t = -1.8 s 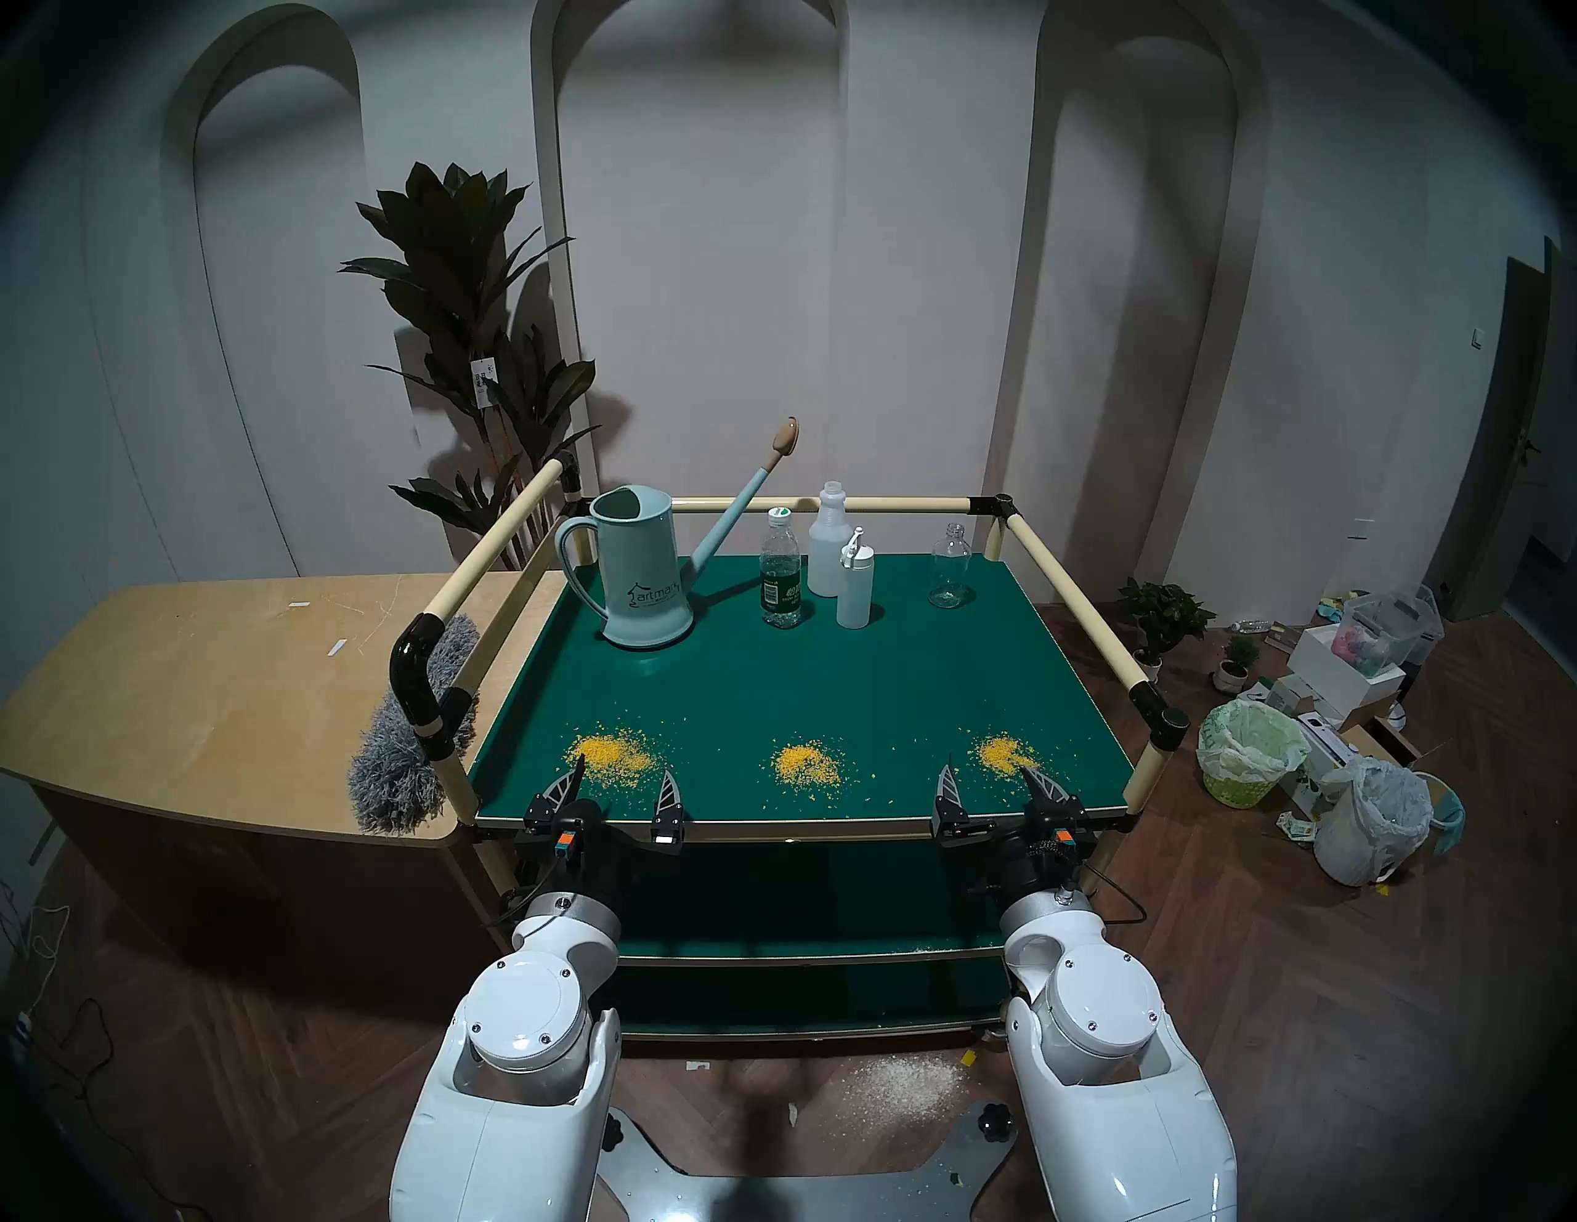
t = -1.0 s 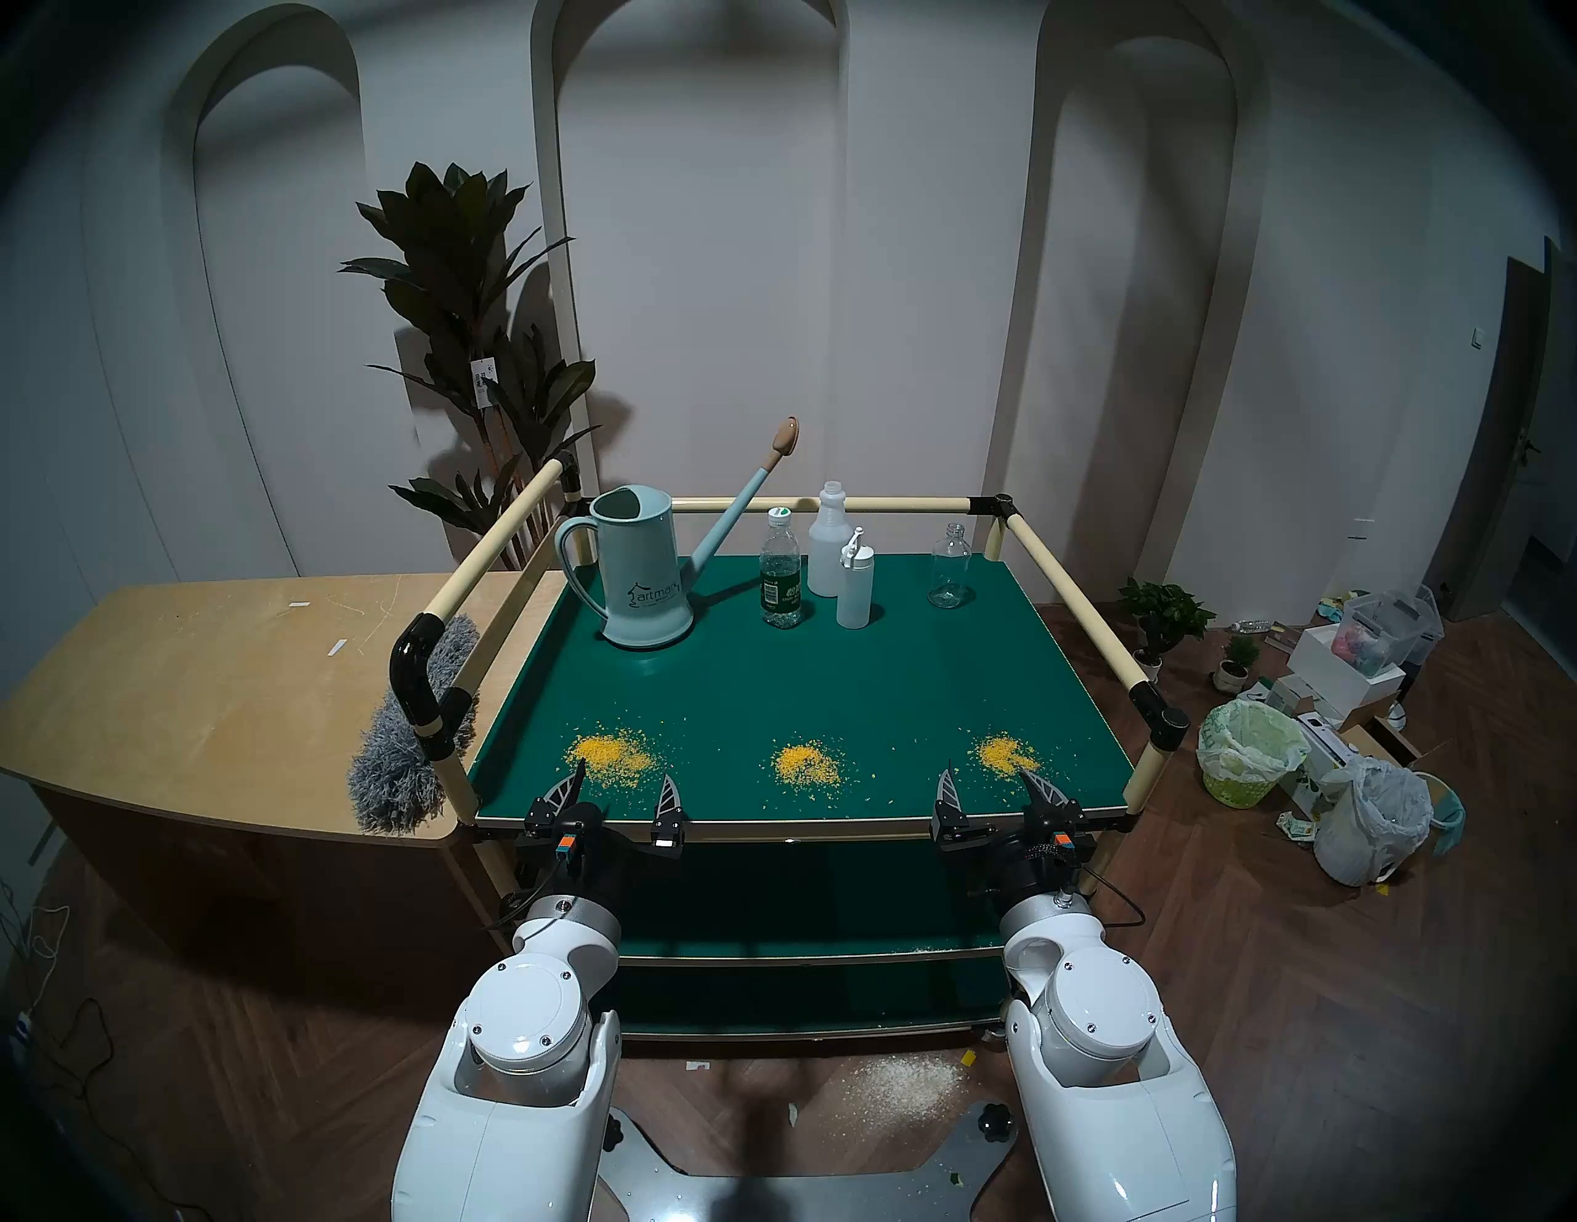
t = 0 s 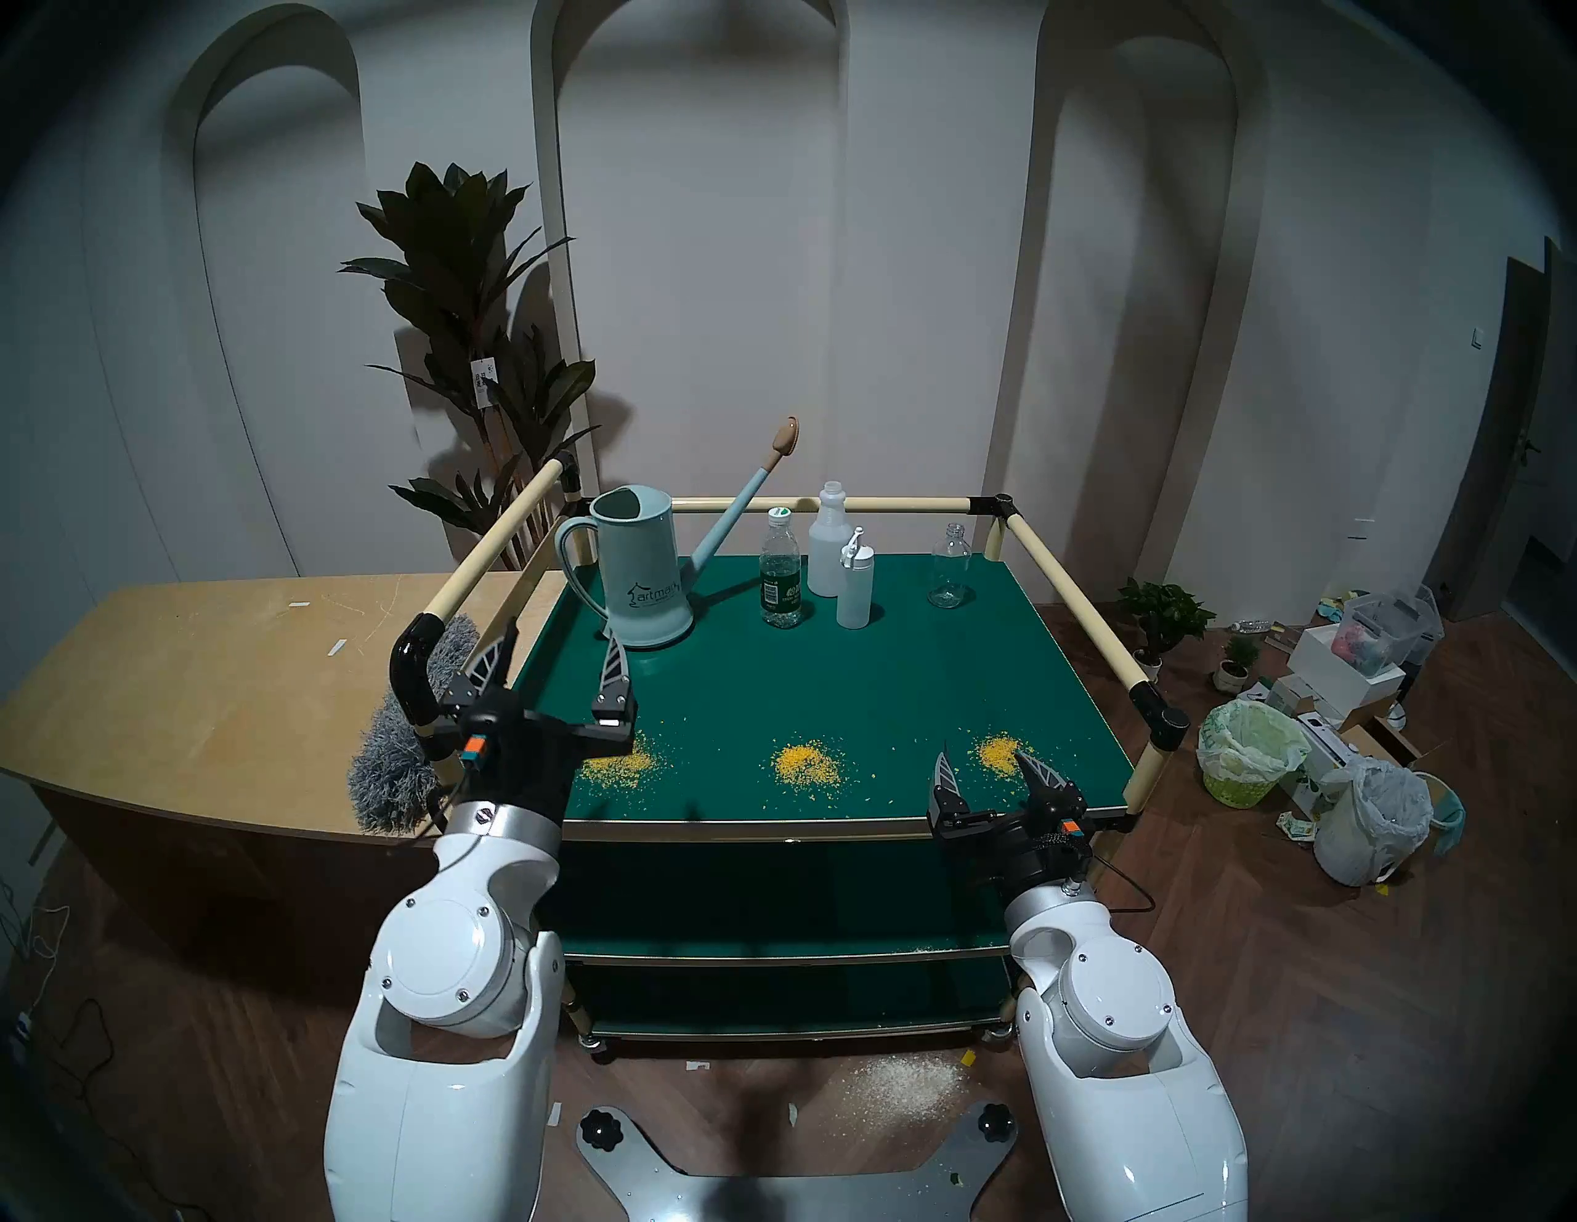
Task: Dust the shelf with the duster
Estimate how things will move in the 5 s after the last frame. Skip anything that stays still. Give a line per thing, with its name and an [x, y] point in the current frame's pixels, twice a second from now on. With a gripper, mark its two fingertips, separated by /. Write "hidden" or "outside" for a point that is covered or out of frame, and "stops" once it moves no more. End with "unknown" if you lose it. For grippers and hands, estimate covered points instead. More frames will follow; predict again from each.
robot's left gripper: [521, 645]/[610, 648] [398, 527]/[504, 526] [236, 565]/[344, 559] [146, 722]/[227, 712] [236, 747]/[308, 744] [295, 744]/[356, 751] [325, 732]/[388, 734] [327, 741]/[393, 736] [347, 753]/[412, 746] [355, 764]/[420, 757] [371, 765]/[434, 760]
robot's right gripper: [1006, 752]/[935, 755] [993, 749]/[922, 754] [978, 749]/[909, 755] [987, 747]/[918, 752] [985, 726]/[915, 729] [980, 701]/[910, 705] [987, 700]/[917, 704] [993, 699]/[922, 702] stops

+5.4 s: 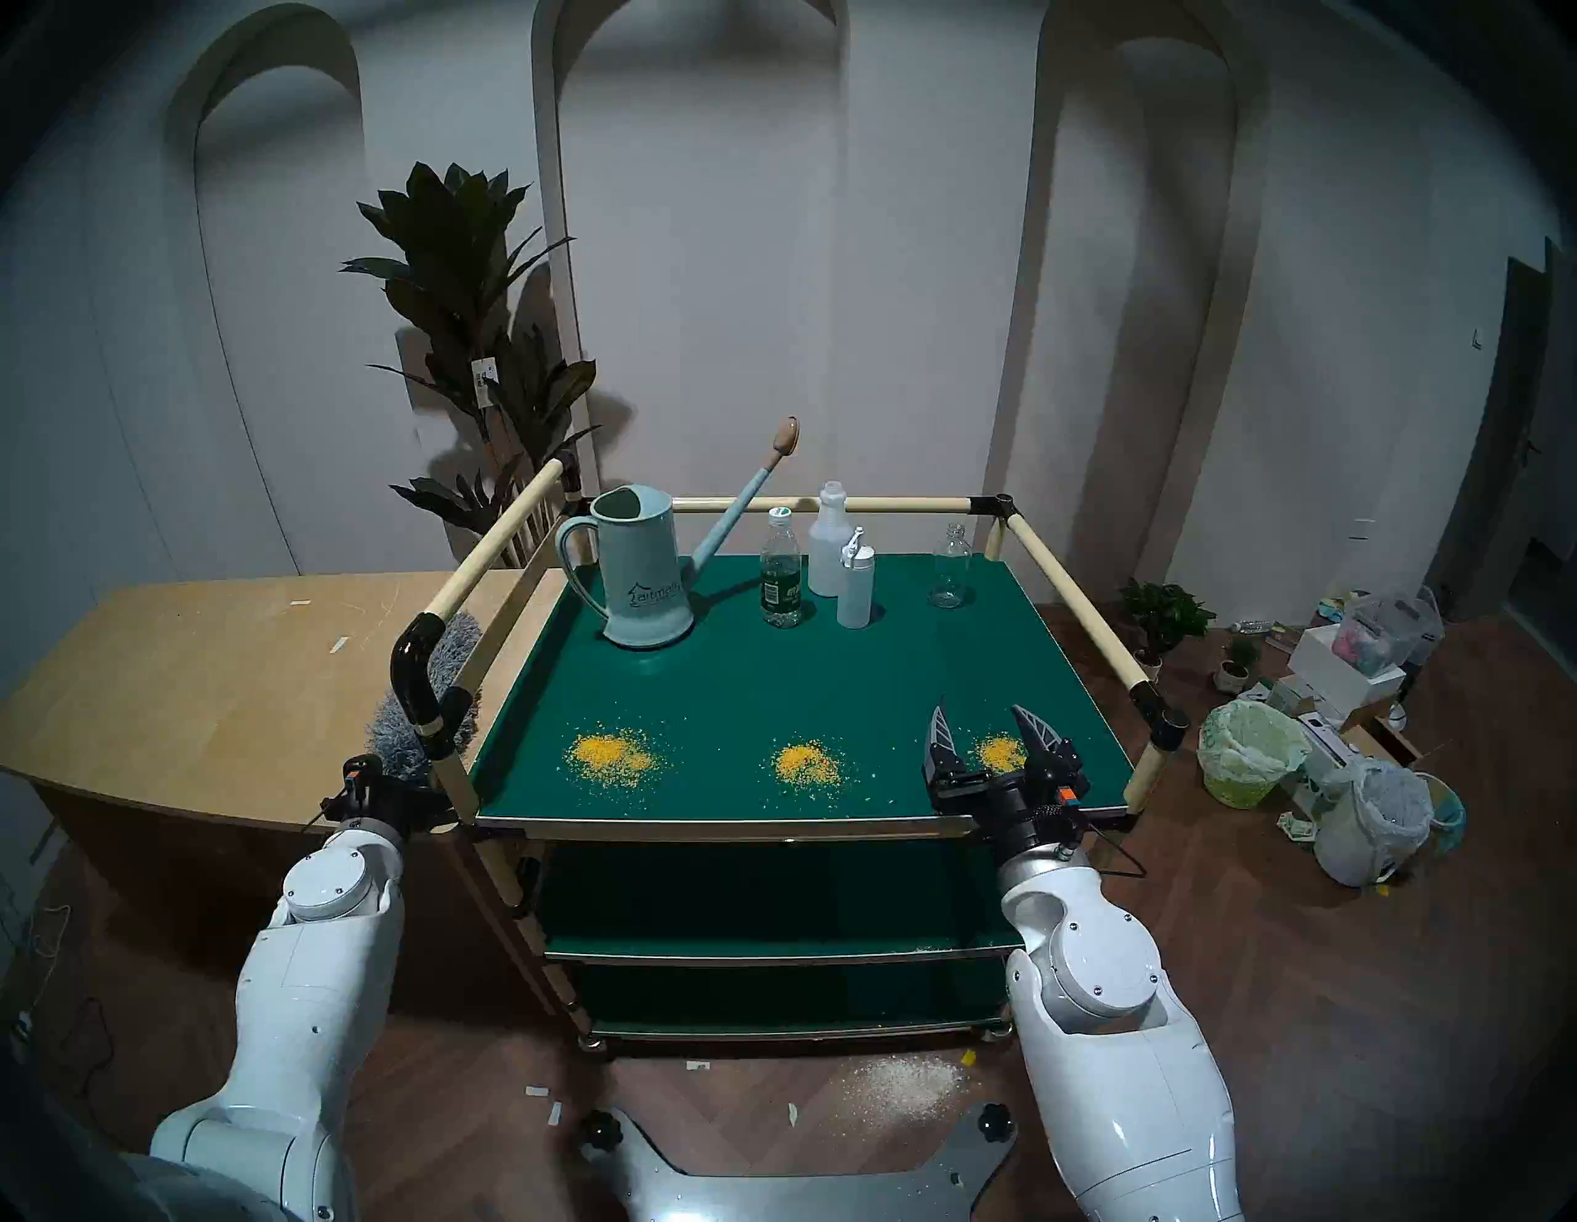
gray fluffy duster: [421, 719] [408, 722] [394, 724] [336, 704] [260, 634] [245, 538] [341, 474] [453, 479] [531, 534] [544, 629] [532, 690]
robot's left gripper: [380, 761]/[423, 757] [383, 760]/[398, 758] [358, 758]/[370, 756] [290, 749]/[293, 748] [200, 687]/[203, 687] [151, 569]/[154, 569] [238, 502]/[242, 502] [371, 484]/[374, 484] [450, 547]/[454, 547] [487, 667]/[491, 666] [507, 730]/[511, 730]
robot's right gripper: [1001, 705]/[931, 708] [997, 705]/[926, 708] [995, 704]/[925, 706] [994, 701]/[924, 703] [987, 696]/[918, 698] [986, 674]/[917, 676] [1011, 628]/[942, 628] [1031, 605]/[963, 604] [1030, 593]/[964, 591] [1026, 574]/[962, 573] [1014, 566]/[950, 568]

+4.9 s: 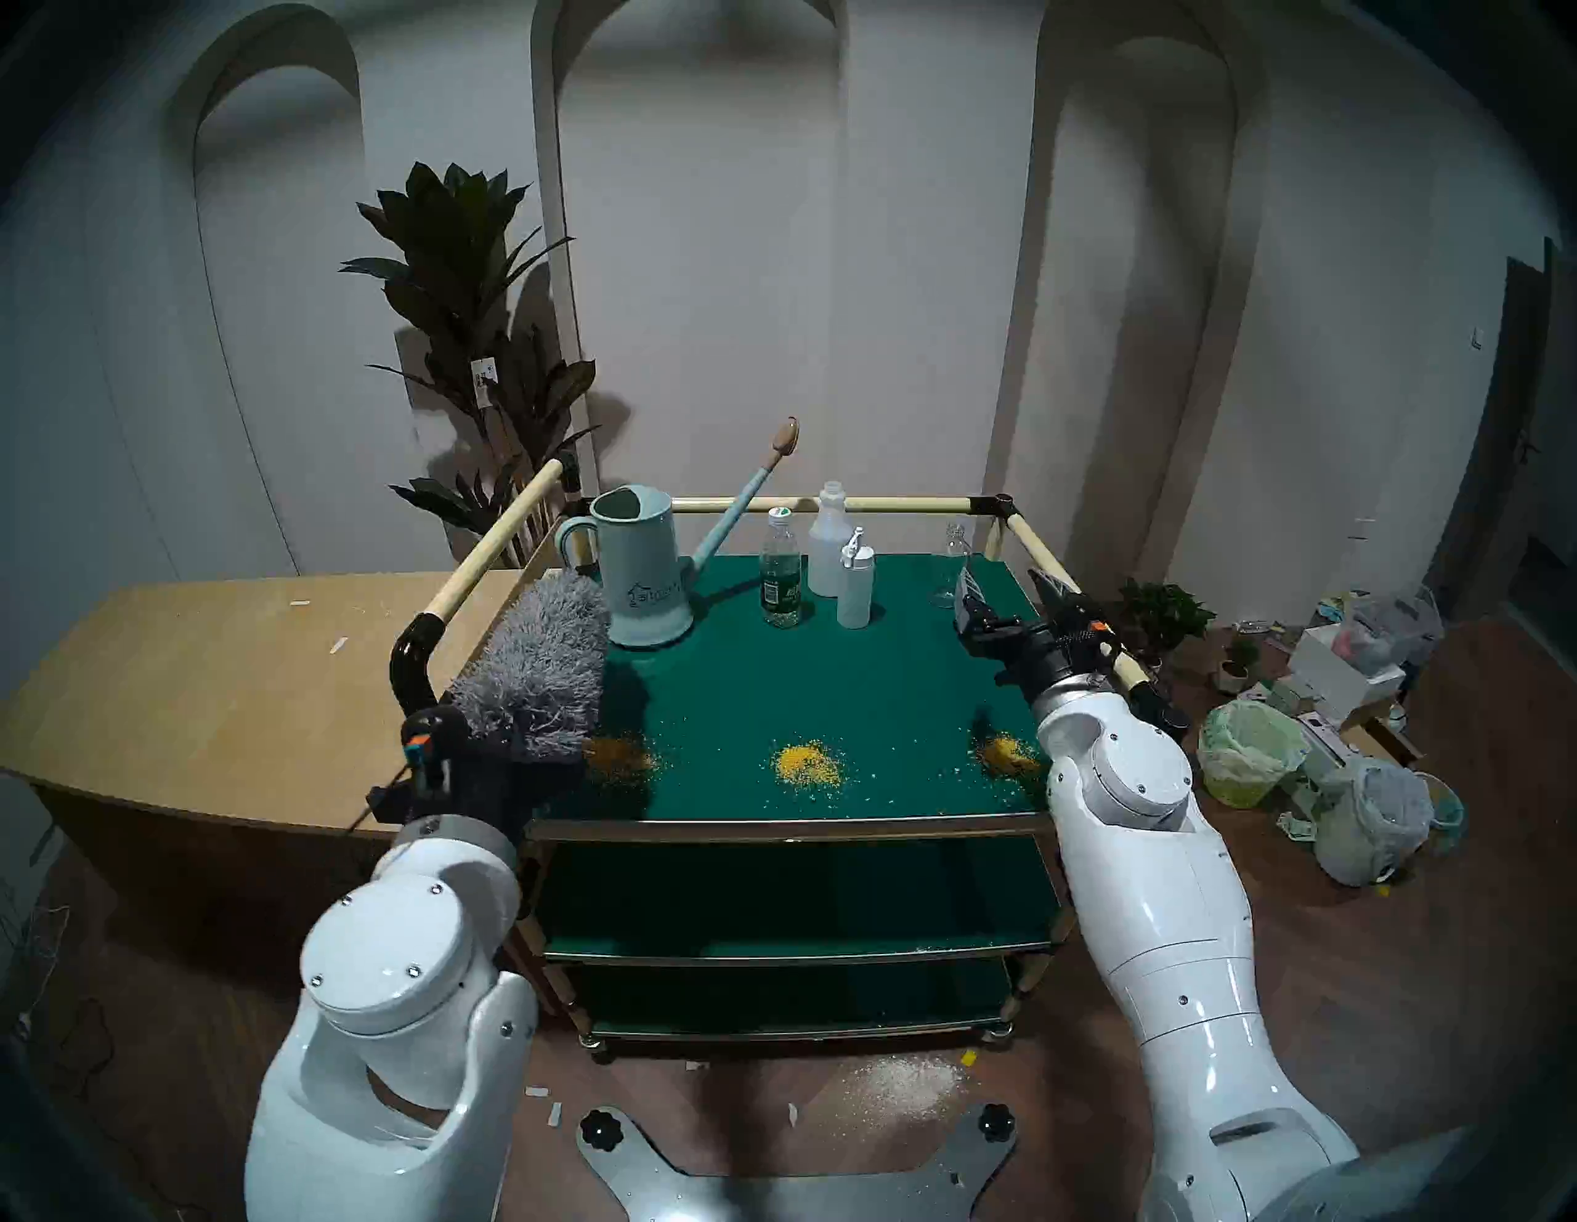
gray fluffy duster: [532, 680] [530, 729] [515, 727] [519, 741] [546, 744] [553, 744] [561, 746] [576, 752] [591, 758] [621, 760] [654, 760]
robot's left gripper: [491, 711]/[495, 710] [506, 770]/[510, 769] [481, 768]/[485, 768] [484, 789]/[487, 789] [506, 789]/[510, 790] [530, 801]/[533, 801] [550, 796]/[553, 797] [581, 799]/[584, 800] [589, 798]/[592, 799] [617, 804]/[620, 805] [647, 801]/[650, 802]
robot's right gripper: [1017, 568]/[955, 569] [997, 563]/[934, 567] [980, 560]/[913, 564] [979, 567]/[910, 570] [1004, 564]/[934, 563] [1032, 566]/[963, 560] [1042, 566]/[974, 559] [1051, 565]/[984, 557] [1047, 565]/[980, 556] [1052, 565]/[985, 555] [1073, 563]/[1006, 552]

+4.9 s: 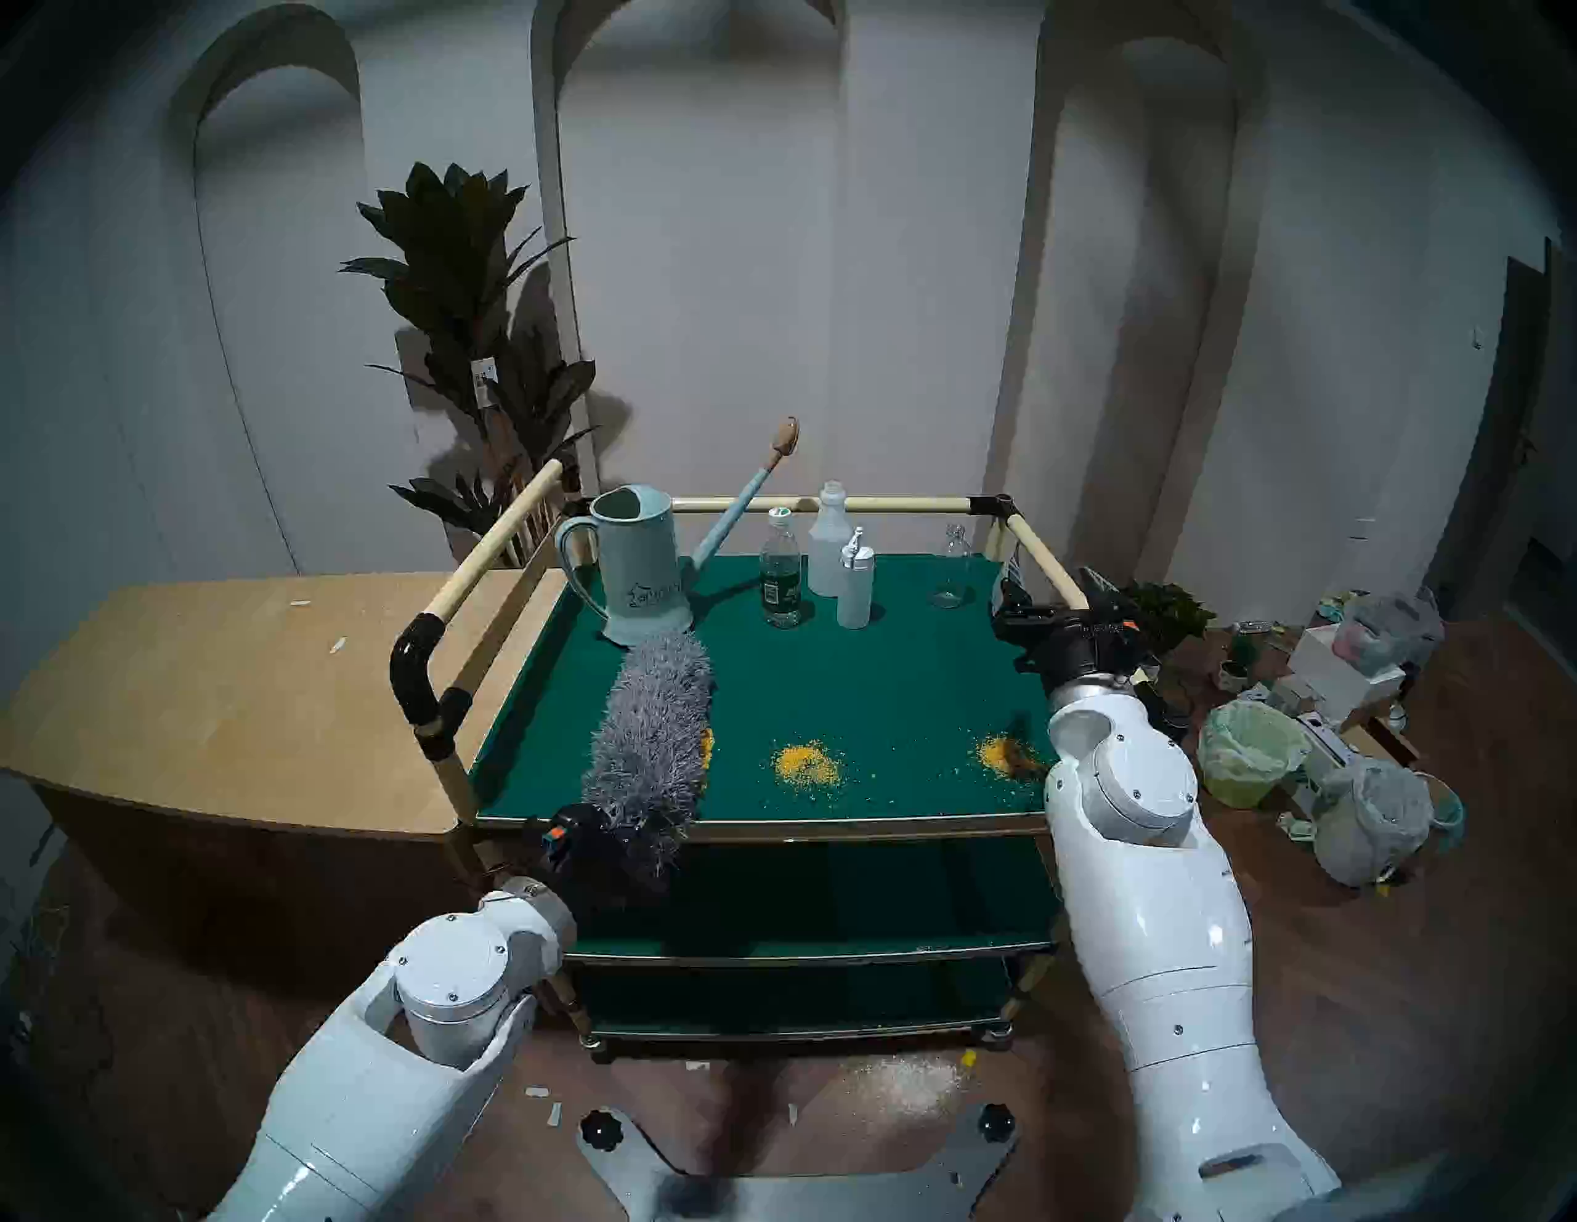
gray fluffy duster: [648, 761] [680, 756] [713, 750] [738, 752] [766, 754] [805, 754] [841, 752] [875, 755] [910, 760] [939, 766] [965, 785]
robot's left gripper: [643, 802]/[646, 803] [673, 799]/[676, 800] [703, 797]/[705, 798] [724, 795]/[727, 796] [750, 798]/[753, 800] [788, 797]/[791, 799] [820, 791]/[823, 793] [851, 792]/[854, 794] [882, 793]/[884, 795] [908, 798]/[911, 801] [930, 810]/[932, 813]
robot's right gripper: [1068, 565]/[1001, 554] [1101, 552]/[1033, 540] [1143, 533]/[1074, 520] [1183, 525]/[1113, 510] [1211, 520]/[1141, 503] [1245, 525]/[1176, 507] [1266, 533]/[1198, 513] [1284, 539]/[1217, 518] [1301, 546]/[1234, 523] [1320, 551]/[1254, 526] [1335, 558]/[1269, 532]

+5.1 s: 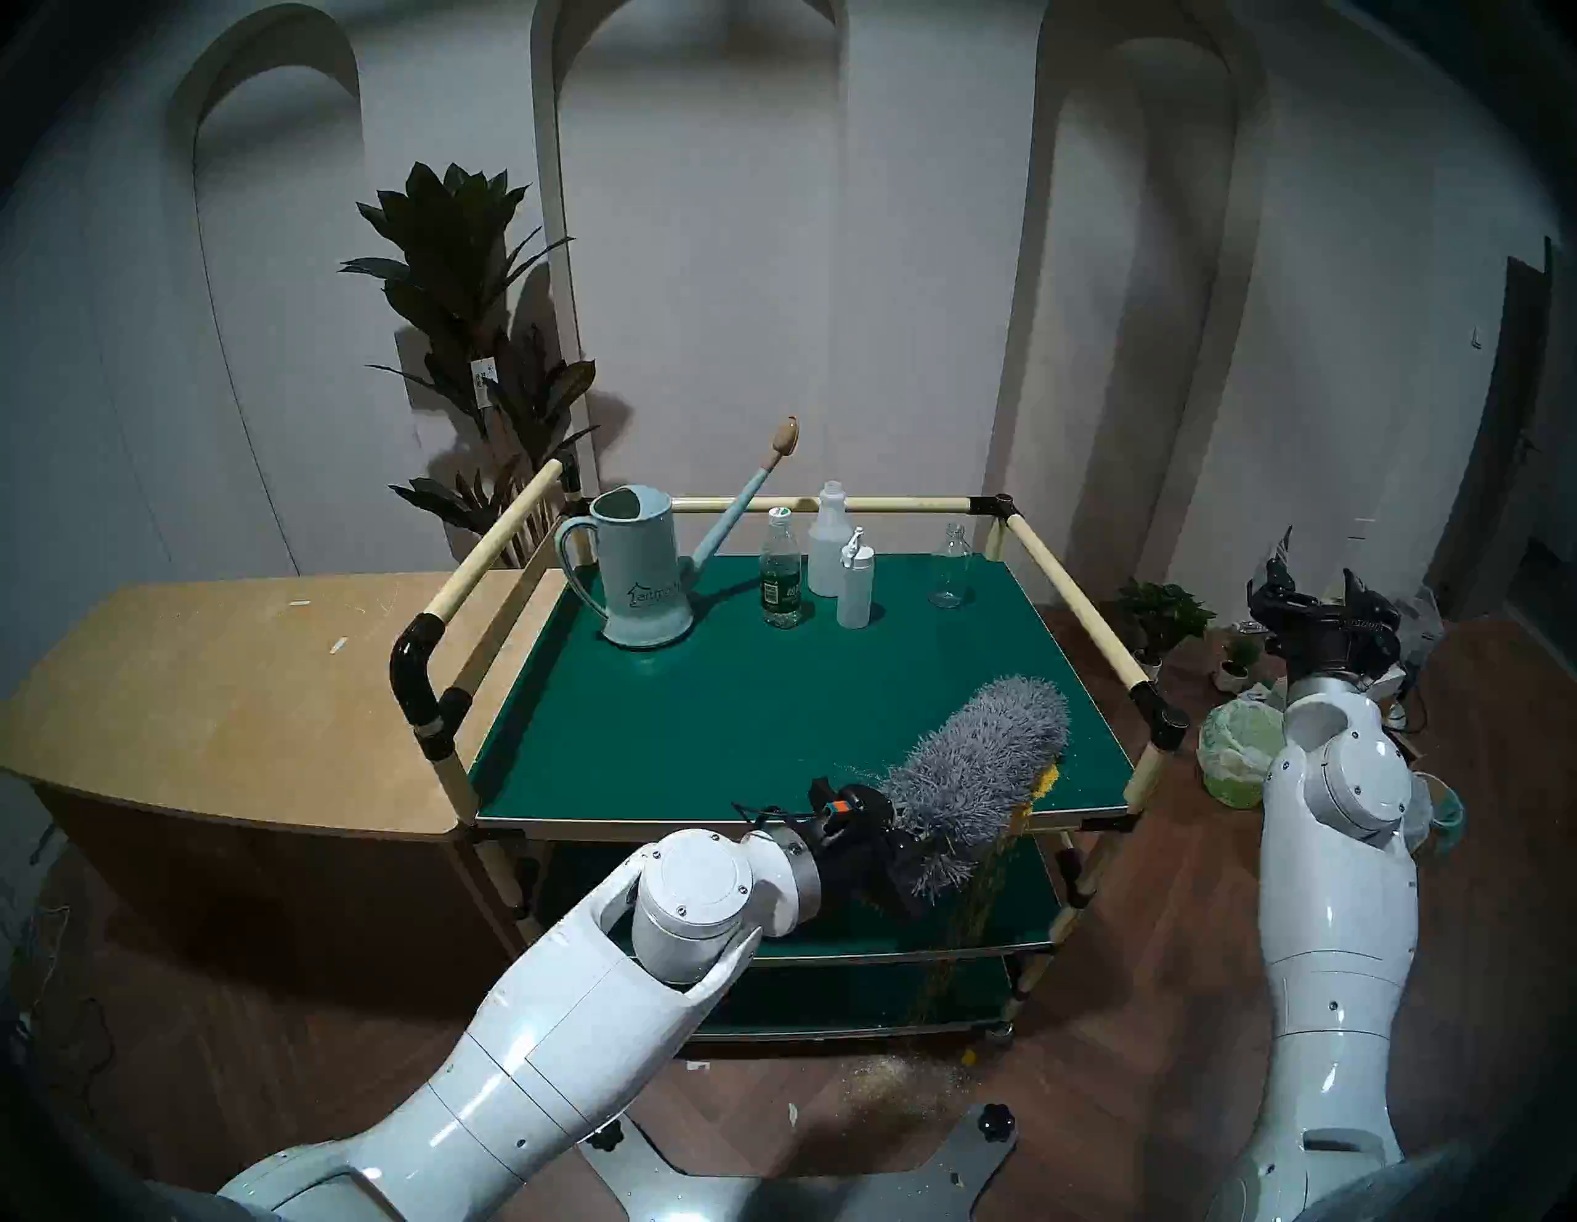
gray fluffy duster: [971, 788] [983, 812] [994, 851] [1003, 916] [1005, 866] [886, 777] [750, 711] [692, 737] [716, 750] [740, 763] [773, 774]
robot's left gripper: [936, 815]/[938, 818] [947, 840]/[949, 843] [947, 875]/[949, 878] [956, 934]/[957, 937] [944, 879]/[946, 883] [858, 778]/[860, 782] [679, 722]/[682, 724] [636, 765]/[639, 766] [646, 801]/[648, 802] [710, 814]/[712, 815] [756, 823]/[759, 824]
robot's right gripper: [1337, 560]/[1271, 533] [1344, 566]/[1278, 539] [1333, 564]/[1266, 538] [1332, 563]/[1265, 538] [1306, 569]/[1238, 547] [1259, 559]/[1191, 541] [1192, 539]/[1122, 526] [1180, 521]/[1107, 509] [1184, 518]/[1111, 505] [1210, 517]/[1138, 502] [1231, 519]/[1160, 502]

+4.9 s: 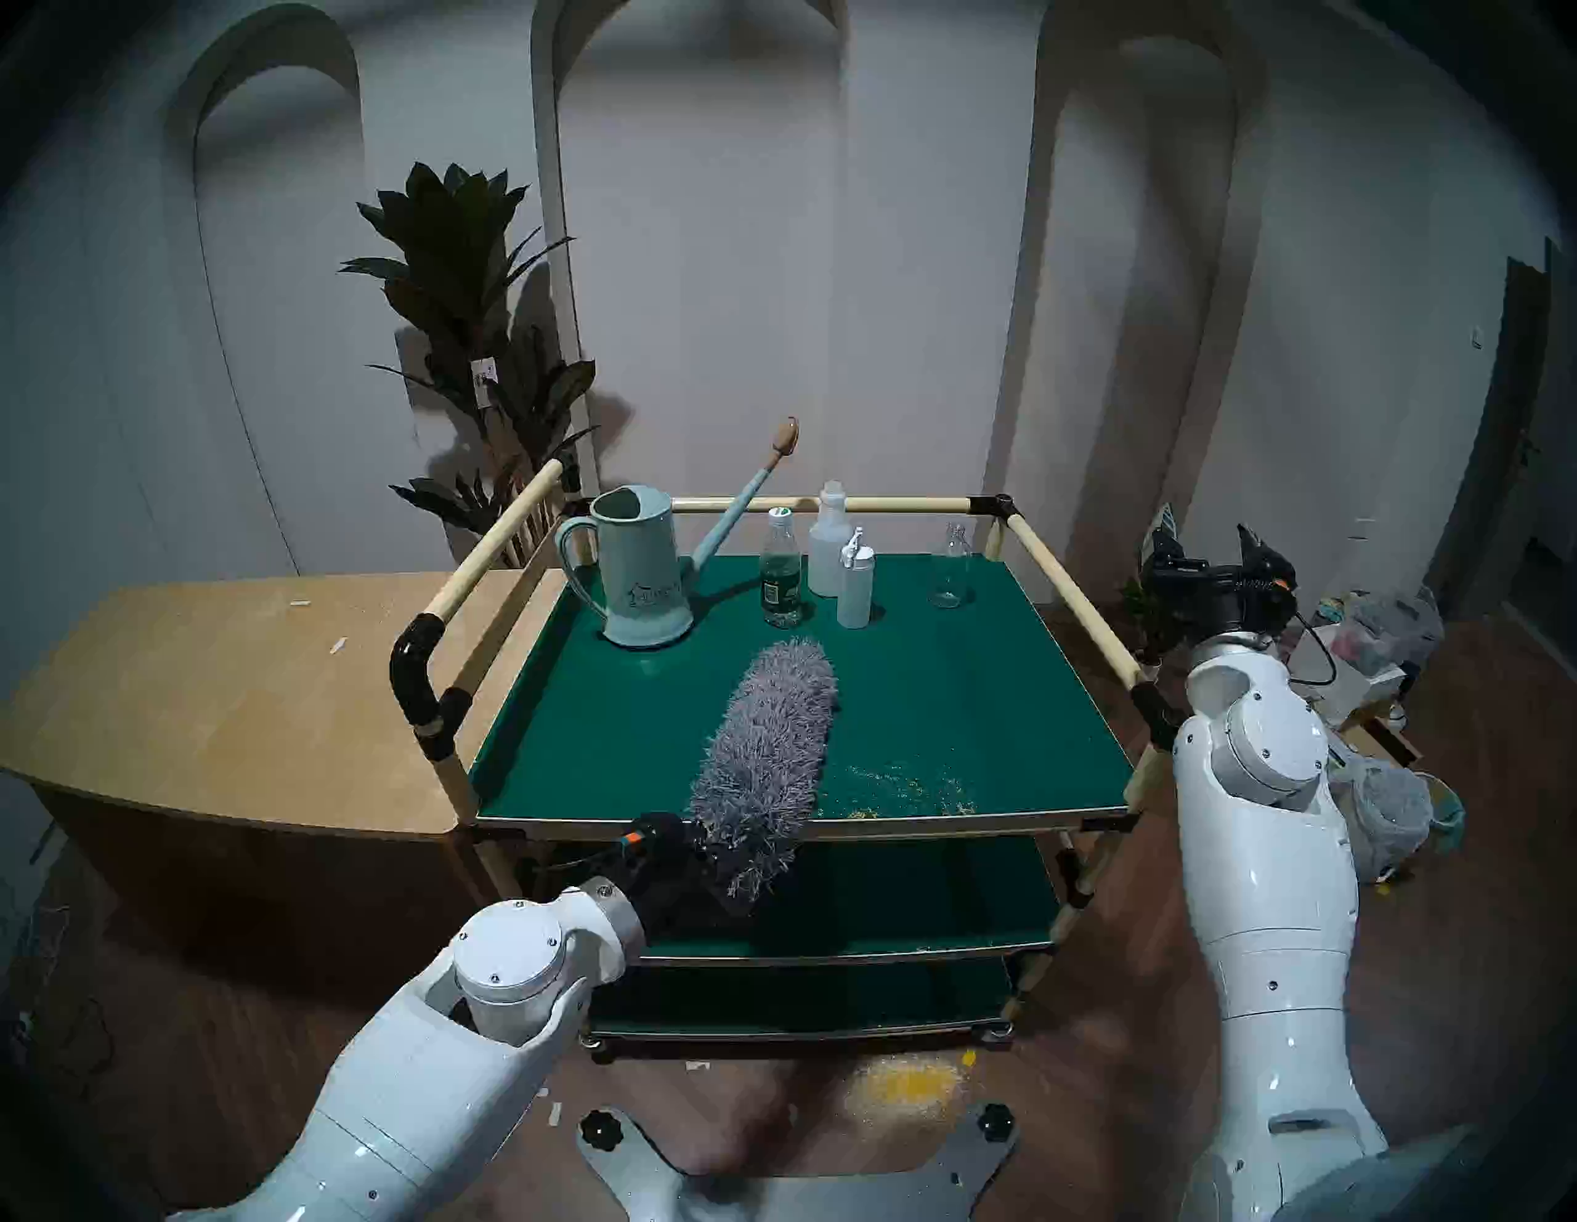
gray fluffy duster: [761, 771] [821, 783] [894, 803] [966, 852] [1004, 878] [965, 858] [909, 828] [853, 798] [721, 690] [554, 588] [407, 525]
robot's left gripper: [748, 821]/[751, 823] [804, 836]/[806, 838] [867, 859]/[870, 862] [929, 919]/[931, 922] [961, 948]/[963, 951] [956, 970]/[958, 973] [894, 917]/[896, 920] [790, 831]/[793, 834] [667, 725]/[669, 727] [502, 615]/[504, 617] [311, 550]/[315, 551]
robot's right gripper: [1227, 518]/[1155, 502] [1257, 523]/[1186, 504] [1296, 539]/[1226, 517] [1320, 555]/[1252, 533] [1312, 566]/[1243, 549] [1261, 561]/[1194, 549] [1217, 554]/[1151, 543] [1166, 544]/[1101, 535] [1111, 529]/[1047, 523] [1073, 522]/[1008, 516] [1047, 520]/[982, 515]

